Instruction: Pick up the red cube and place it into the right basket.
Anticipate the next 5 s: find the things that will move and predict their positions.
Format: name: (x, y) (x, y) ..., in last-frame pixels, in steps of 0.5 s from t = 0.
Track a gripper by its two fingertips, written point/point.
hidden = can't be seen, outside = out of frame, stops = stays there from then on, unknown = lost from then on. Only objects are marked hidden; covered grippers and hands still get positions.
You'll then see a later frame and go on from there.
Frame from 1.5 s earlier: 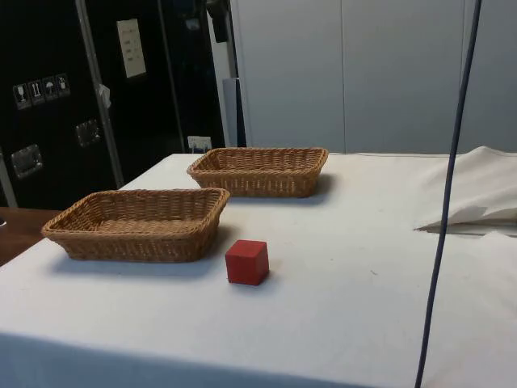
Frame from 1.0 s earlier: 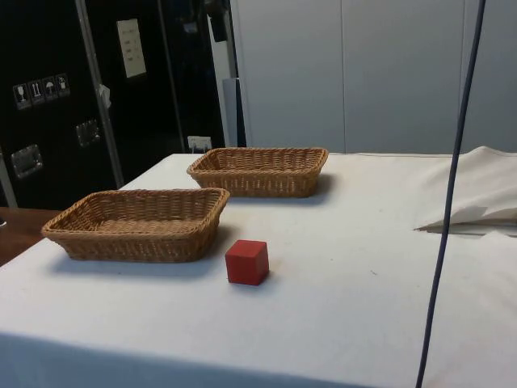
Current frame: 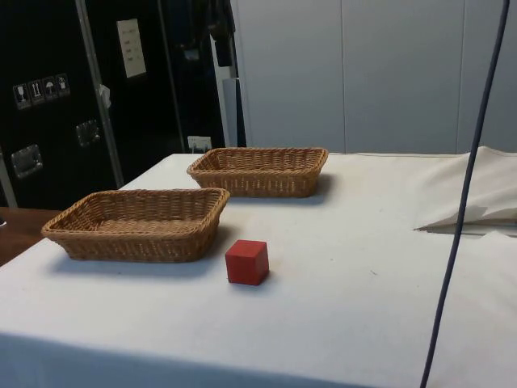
black two-finger gripper: (195, 78)/(225, 65) (196, 111)/(225, 97) (197, 145)/(224, 130) (208, 179)/(233, 162) (217, 209)/(240, 189) (224, 236)/(247, 212) (227, 256)/(251, 230) (233, 255)/(257, 230) (237, 260)/(261, 234) (233, 271)/(254, 246) (238, 268)/(253, 247)

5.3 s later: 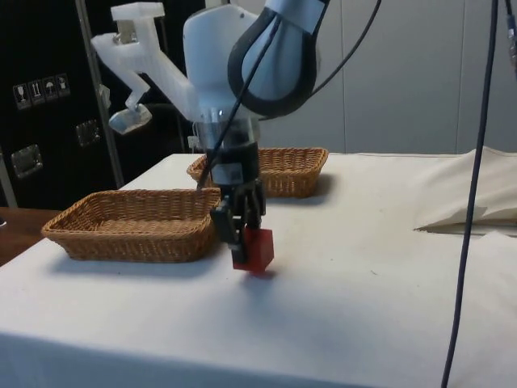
red cube: (253, 249) (248, 213) (242, 183) (236, 166) (236, 158) (240, 153) (244, 148) (249, 143) (252, 141) (256, 154) (256, 167)
black two-finger gripper: (240, 262)/(254, 241) (235, 225)/(250, 206) (229, 193)/(244, 176) (223, 175)/(238, 159) (224, 166)/(239, 152) (229, 161)/(243, 147) (234, 155)/(247, 142) (240, 150)/(251, 138) (243, 148)/(254, 136) (248, 161)/(258, 148) (247, 166)/(262, 154)

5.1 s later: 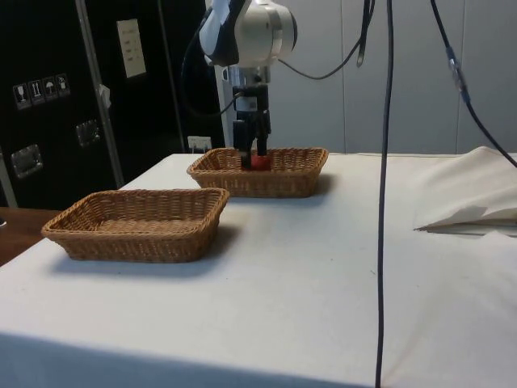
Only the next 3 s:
black two-finger gripper: (246, 167)/(263, 155) (242, 155)/(258, 145) (238, 137)/(252, 127) (229, 129)/(242, 120) (223, 128)/(237, 115) (215, 130)/(229, 117) (207, 133)/(222, 119)

